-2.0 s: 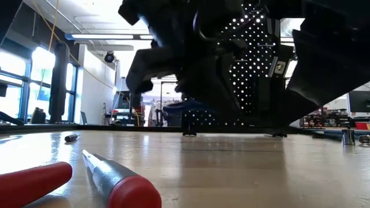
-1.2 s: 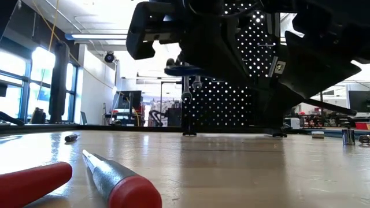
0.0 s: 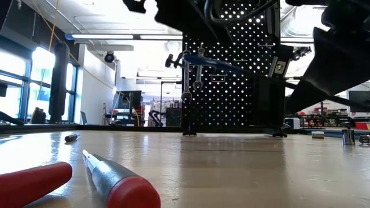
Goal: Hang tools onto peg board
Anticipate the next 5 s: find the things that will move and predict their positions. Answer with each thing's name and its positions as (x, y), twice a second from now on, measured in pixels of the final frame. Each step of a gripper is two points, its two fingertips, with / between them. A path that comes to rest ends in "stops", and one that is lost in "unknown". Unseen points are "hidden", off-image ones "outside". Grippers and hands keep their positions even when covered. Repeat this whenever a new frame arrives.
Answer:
blue-handled scissors: (267, 80) (277, 58) (273, 19) hidden hidden hidden hidden hidden hidden hidden hidden
robot's left gripper: (227, 43)/(213, 43) outside outside outside (157, 0)/outside (159, 3)/outside (173, 1)/outside (186, 1)/outside (169, 1)/outside (175, 2)/outside (174, 4)/outside
robot's right gripper: (288, 116)/(288, 116) (289, 93)/(289, 93) (268, 38)/(268, 38) (248, 15)/(248, 15) (240, 16)/(240, 16) (236, 20)/(236, 20) (220, 24)/(220, 24) (217, 27)/(217, 27) (215, 34)/(215, 34) (215, 37)/(215, 37) (215, 37)/(215, 37)

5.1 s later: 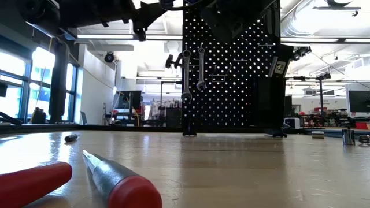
blue-handled scissors: hidden hidden hidden hidden hidden hidden (210, 15) (213, 25) (213, 24) (212, 20) (213, 26)
robot's left gripper: (174, 3)/outside (180, 8)/outside outside outside outside outside (213, 6)/(213, 6) (208, 4)/(208, 5) outside (213, 1)/(213, 1) (210, 9)/(210, 9)
robot's right gripper: (215, 38)/(215, 38) (214, 39)/(214, 39) (214, 46)/(215, 45) (218, 33)/(227, 27) outside outside (336, 19)/(336, 21) outside outside outside outside

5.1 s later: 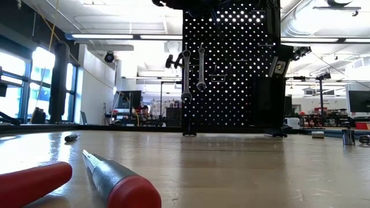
blue-handled scissors: (213, 28) (211, 26) (209, 25) (209, 26) (209, 27) (211, 24) (220, 18) (229, 20) (237, 23) (241, 25) (243, 26)
robot's left gripper: (210, 9)/(209, 9) (210, 8)/(210, 8) outside (210, 4)/(210, 4) (210, 5)/(210, 5) (212, 2)/(211, 2) outside outside outside outside outside
robot's right gripper: outside (220, 1)/(220, 3) (218, 14)/(218, 15) (215, 10)/(216, 11) (217, 12)/(217, 12) (217, 9)/(217, 9) outside outside (247, 4)/(248, 4) (244, 6)/(244, 6) (240, 13)/(241, 13)

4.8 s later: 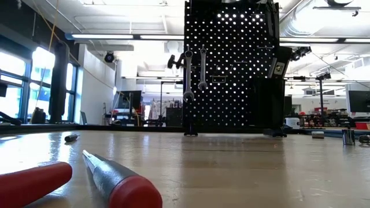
blue-handled scissors: (243, 26) (243, 26) (244, 27) (244, 29) (244, 40) (244, 56) (244, 72) stops
robot's left gripper: outside outside outside outside outside outside outside outside (54, 19)/outside outside outside
robot's right gripper: (240, 13)/(240, 13) (241, 14)/(242, 14) (243, 16)/(244, 16) (242, 19)/(243, 19) (244, 21)/(247, 20) (244, 21)/(248, 20) (243, 13)/(246, 13) outside outside outside outside

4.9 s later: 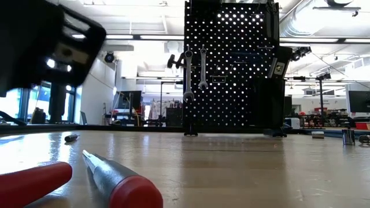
red T-handle hex key: (32, 185) (65, 181) (147, 170) (211, 153) (195, 151) (188, 147) (183, 148) (191, 147) (199, 80) hidden hidden
black screwdriver with red cap: (119, 181) (136, 174) (175, 156) (191, 144) (175, 139) (162, 138) (156, 138) stops
robot's left gripper: outside outside (149, 192)/outside (190, 166)/(161, 179) (183, 121)/(153, 123) (156, 141)/(125, 147) (157, 141)/(128, 146) (158, 111)/(134, 113) (156, 16)/(139, 4) outside outside
robot's right gripper: outside outside outside (279, 41)/(271, 45) (213, 122)/(214, 117) (192, 169)/(195, 163) (197, 176)/(197, 175) (199, 168)/(199, 168) (210, 99)/(210, 99) (208, 5)/(208, 5) outside

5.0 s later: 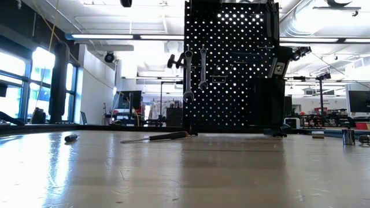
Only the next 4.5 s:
red T-handle hex key: hidden hidden (220, 1) (218, 3) (212, 5) (207, 6) (202, 7) (199, 6) (199, 5) (197, 3)

